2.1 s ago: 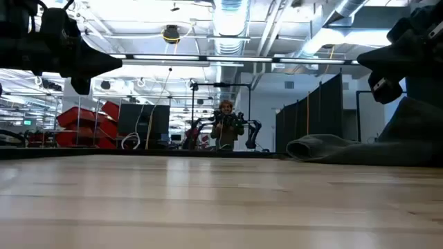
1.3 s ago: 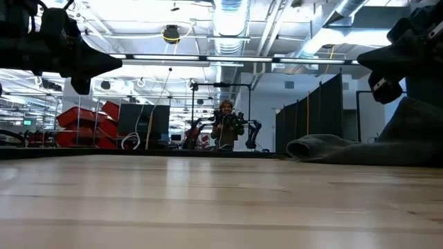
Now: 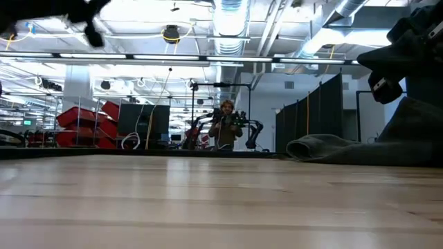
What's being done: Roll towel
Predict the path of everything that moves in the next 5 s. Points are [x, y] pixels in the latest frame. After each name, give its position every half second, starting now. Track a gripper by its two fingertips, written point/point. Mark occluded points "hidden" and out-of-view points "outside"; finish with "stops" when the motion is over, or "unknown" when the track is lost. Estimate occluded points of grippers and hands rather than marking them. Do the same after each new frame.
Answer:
dark gray towel: [384, 142] [384, 142] [384, 142] [384, 142] [384, 142] [362, 136] [292, 122] [265, 138] [251, 147] [218, 151] [211, 153]
robot's left gripper: outside outside [296, 82]/[300, 79] [300, 131]/[313, 126] [297, 155]/[308, 153] [323, 83]/[323, 83] [265, 18]/[265, 18] [228, 73]/[228, 73] [197, 112]/[198, 112] [120, 124]/[120, 125] [130, 75]/[132, 73]
robot's right gripper: [360, 58]/[360, 58] [360, 58]/[360, 58] [360, 58]/[360, 58] [360, 58]/[360, 58] [360, 58]/[360, 58] [360, 58]/[360, 58] [360, 58]/[360, 58] [360, 58]/[360, 58] [352, 26]/[352, 26] [316, 83]/[315, 86] [312, 152]/[306, 152]

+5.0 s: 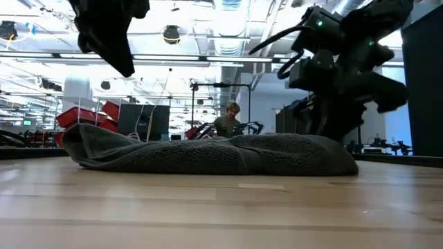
dark gray towel: [211, 153] [208, 143] [209, 135] [211, 133] [213, 130] [212, 130] [206, 126] [195, 133] [192, 132] [203, 116] [239, 80]
robot's left gripper: [131, 75]/[133, 73] [154, 74]/[157, 72] [196, 68]/[198, 63] [228, 117]/[231, 98] [250, 73]/[243, 32] [238, 64]/[238, 61] [190, 38]/[189, 35] [154, 58]/[153, 56] [148, 61]/[148, 59] [162, 4]/[162, 2] outside
robot's right gripper: [311, 155]/[305, 155] [244, 124]/[244, 124] [248, 79]/[248, 79] [256, 79]/[256, 79] [257, 79]/[257, 79] [255, 82]/[255, 82] [261, 69]/[252, 69] [305, 133]/[284, 130] [297, 165]/[289, 158] [286, 21]/[286, 21] outside

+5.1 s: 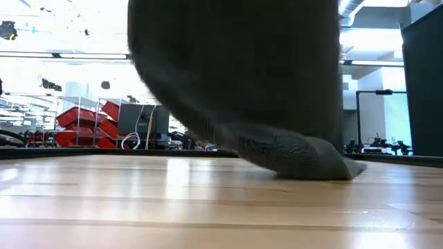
dark gray towel: [246, 73] [245, 90] [243, 107] [242, 124] [264, 113] [286, 102] [265, 88] [263, 54] [259, 83] [267, 93] [255, 80]
robot's left gripper: outside outside outside [183, 41]/[183, 41] [183, 11]/[183, 10] outside outside outside outside outside outside
robot's right gripper: outside outside outside [291, 30]/[291, 30] outside outside outside outside outside outside outside

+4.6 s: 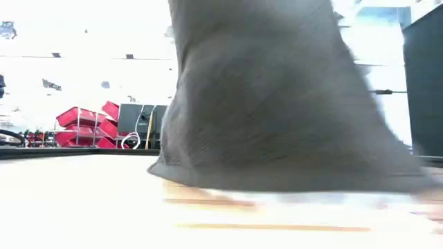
dark gray towel: [270, 93] [252, 76] [193, 65] [40, 81] [133, 107] [139, 133] [141, 136] [132, 142] [128, 144] [128, 144] [130, 140]
robot's left gripper: outside outside outside outside outside [150, 74]/[150, 73] [192, 79]/[193, 79] [175, 107]/[175, 106] [152, 131]/[151, 131] [152, 131]/[152, 130] [121, 105]/[120, 103]
robot's right gripper: outside outside outside outside outside outside [273, 5]/[273, 5] [281, 35]/[281, 36] [224, 110]/[225, 113] [196, 121]/[196, 124] [177, 128]/[178, 131]

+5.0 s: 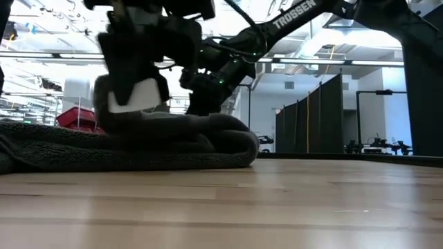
dark gray towel: [130, 140] [130, 140] [130, 137] [170, 121] [218, 140] [220, 140] [228, 140] [235, 140] [225, 116] [211, 83] [213, 94]
robot's left gripper: [121, 105]/[120, 103] [77, 110]/[74, 109] [75, 117]/[72, 116] [122, 69]/[122, 68] [147, 97]/[147, 96] [149, 96]/[149, 95] [151, 93]/[151, 92] [147, 95]/[146, 94] [189, 23]/[189, 23] outside outside
robot's right gripper: [177, 128]/[178, 131] [173, 143]/[170, 145] [169, 161]/[169, 161] [223, 74]/[223, 75] [274, 146]/[272, 146] [282, 130]/[271, 133] [264, 146]/[250, 155] [283, 148]/[281, 149] [287, 40]/[286, 41] outside outside

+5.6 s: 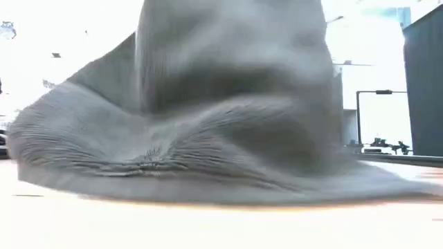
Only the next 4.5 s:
dark gray towel: [215, 107] [262, 83] [278, 76] [255, 93] [245, 108] [249, 113] [286, 106] [264, 133] [247, 132] [241, 127]
robot's left gripper: outside outside outside outside [181, 42]/[181, 42] outside outside outside [183, 32]/[183, 32] [178, 17]/[178, 18]
robot's right gripper: outside outside outside outside [271, 53]/[271, 53] outside outside outside [282, 56]/[282, 56] [276, 12]/[276, 13]

